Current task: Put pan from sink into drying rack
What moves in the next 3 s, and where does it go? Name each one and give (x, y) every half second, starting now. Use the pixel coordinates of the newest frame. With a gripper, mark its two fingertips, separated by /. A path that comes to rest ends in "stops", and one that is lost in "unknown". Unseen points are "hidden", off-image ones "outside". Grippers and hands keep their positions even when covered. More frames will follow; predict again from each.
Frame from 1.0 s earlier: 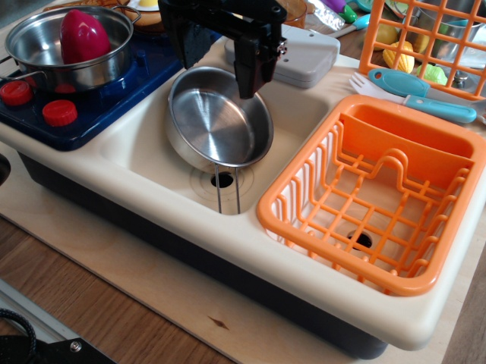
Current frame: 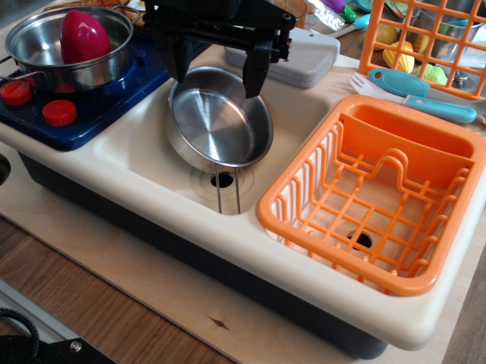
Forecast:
steel pan with long wire handle: (220, 126) (220, 126) (220, 126) (220, 121) (220, 116) (238, 80) (295, 80)
black robot gripper: (180, 82)/(250, 97) (154, 115)/(223, 120) (139, 140)/(207, 140) (151, 134)/(194, 131) (163, 127)/(182, 122) (174, 78)/(191, 74) (216, 76)/(235, 76)

